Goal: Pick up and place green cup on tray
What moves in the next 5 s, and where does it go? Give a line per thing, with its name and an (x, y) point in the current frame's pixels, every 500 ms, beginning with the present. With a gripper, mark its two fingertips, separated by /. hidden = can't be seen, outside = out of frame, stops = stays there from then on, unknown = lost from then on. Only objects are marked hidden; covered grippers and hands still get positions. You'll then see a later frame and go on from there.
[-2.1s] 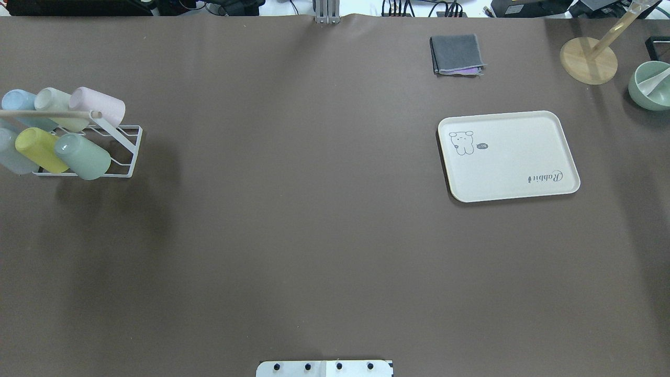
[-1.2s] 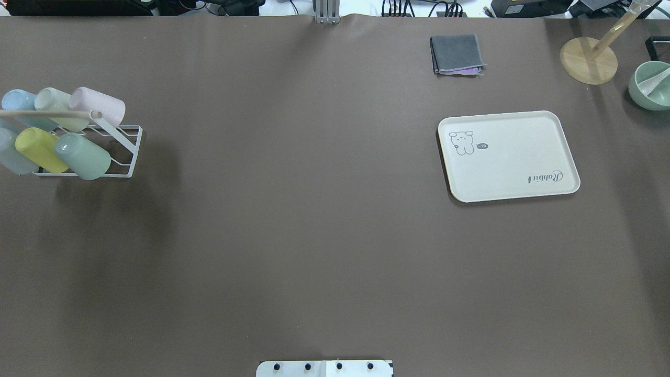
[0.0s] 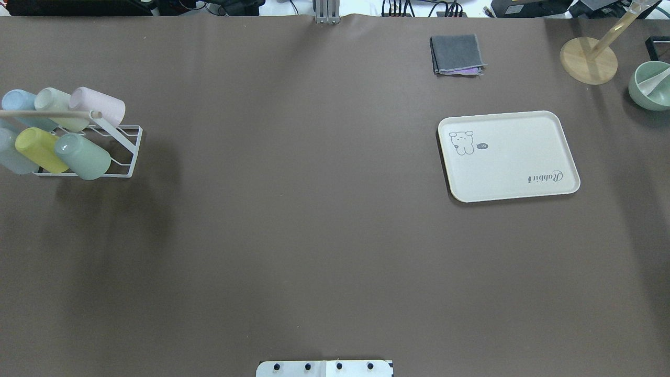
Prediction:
robot's left gripper: outside outside outside outside outside outside outside/(2, 145) (1, 138)/(36, 172) (36, 146)/(62, 191) (73, 142)/(75, 191) (69, 179)/(47, 219)
robot's right gripper: outside outside outside outside (654, 149)/outside (597, 148)/(628, 150) (559, 149)/(588, 150) (556, 153)/(584, 153) (558, 152)/(575, 152) (555, 149)/(571, 149) (556, 149)/(569, 149)

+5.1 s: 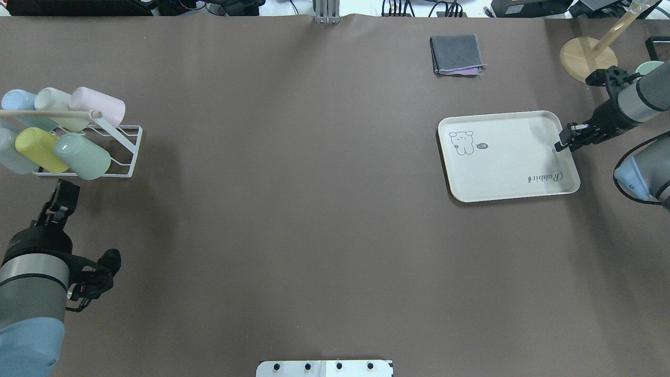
white rabbit tray: (509, 156) (509, 156) (509, 156) (507, 156) (504, 156) (475, 151) (429, 143) (386, 149) (344, 163) (311, 175) (319, 179)
robot's left gripper: (65, 183)/(39, 219) (84, 190)/(42, 213) (86, 198)/(42, 217) (94, 189)/(49, 203) (88, 179)/(45, 192) (91, 168)/(48, 181) (96, 160)/(54, 173) (92, 146)/(51, 161) (92, 135)/(51, 151) stops
robot's right gripper: (556, 149)/(569, 149) (556, 149)/(569, 149) (557, 149)/(569, 149) (557, 150)/(568, 150) (560, 148)/(562, 148) (550, 140)/(551, 140) (505, 134)/(506, 134) (429, 142)/(430, 142) (380, 162)/(381, 162) (376, 171)/(377, 171) (382, 174)/(384, 174)

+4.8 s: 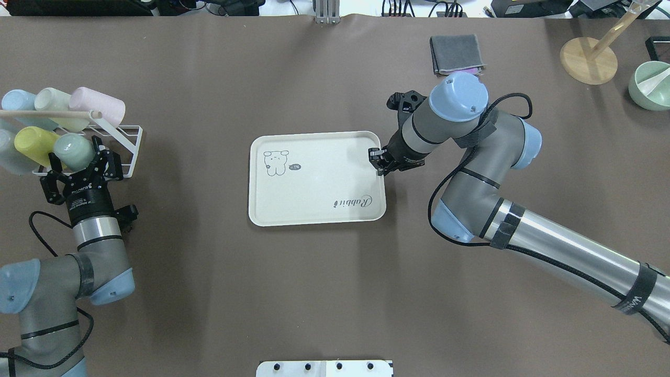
green cup: (74, 152) (74, 152) (72, 150) (71, 148) (67, 144) (55, 142) (44, 139) (37, 137) (46, 141) (60, 148) (78, 160)
robot's left gripper: (95, 136)/(55, 152) (95, 135)/(56, 150) (89, 131)/(60, 143) (89, 129)/(60, 140) (86, 125)/(55, 137) (72, 123)/(41, 135) (64, 121)/(33, 134) (54, 113)/(22, 126) (52, 111)/(25, 127) (56, 118)/(47, 144) (31, 113)/(30, 146)
robot's right gripper: (380, 173)/(381, 174) (383, 172)/(397, 172) (408, 142)/(441, 145) (493, 110)/(527, 112) (608, 113)/(643, 113) outside outside outside outside stops

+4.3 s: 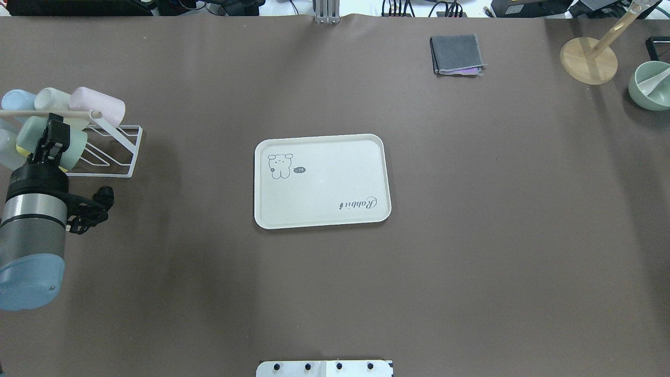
green cup: (51, 142) (70, 154) (89, 167) (107, 179) (194, 185) (258, 192) (292, 187) (300, 175) (308, 164) (313, 143) (323, 127)
robot's left gripper: (56, 115)/(41, 138) (41, 114)/(37, 144) (39, 125)/(47, 159) (100, 157)/(114, 191) (187, 167)/(201, 200) (270, 182)/(284, 213) (287, 191)/(302, 220) (288, 195)/(305, 222) (310, 153)/(332, 174) (310, 130)/(333, 147) (322, 125)/(344, 141)

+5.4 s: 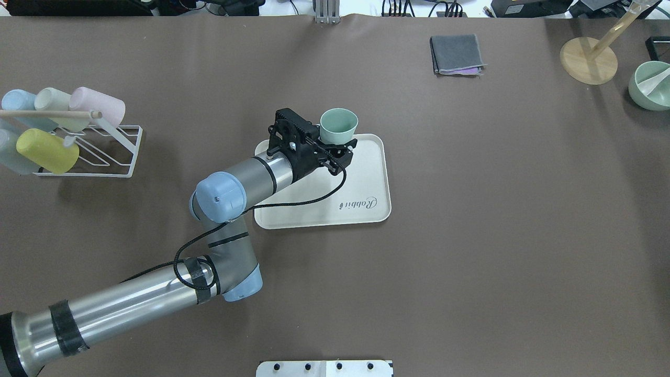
green cup: (338, 127) (341, 136) (343, 145) (339, 155) (336, 164) (336, 163) (335, 162) (333, 162) (333, 162) (329, 164) (322, 168)
robot's left gripper: (335, 127)/(356, 142) (339, 134)/(359, 150) (339, 151)/(358, 168) (335, 157)/(352, 176) (333, 157)/(349, 178) (333, 157)/(350, 178) (332, 156)/(349, 177) (330, 156)/(347, 177) (329, 155)/(347, 176) (323, 152)/(346, 180) (316, 154)/(339, 182)

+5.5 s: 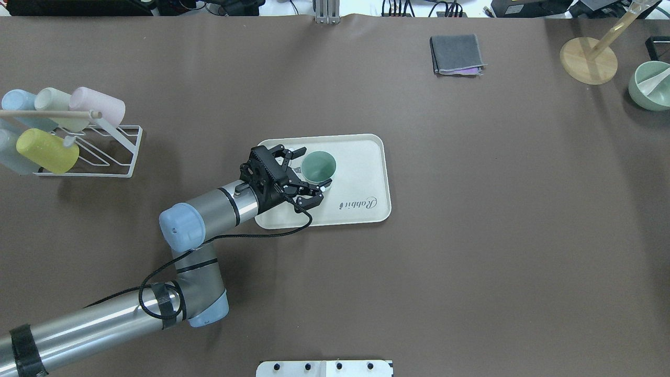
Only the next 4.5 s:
robot's left gripper: (305, 151)/(328, 181) (296, 154)/(319, 185) (291, 141)/(319, 174) (278, 140)/(308, 171) (242, 127)/(273, 152) (152, 81)/(192, 99) (5, 52)/(50, 67) outside outside outside

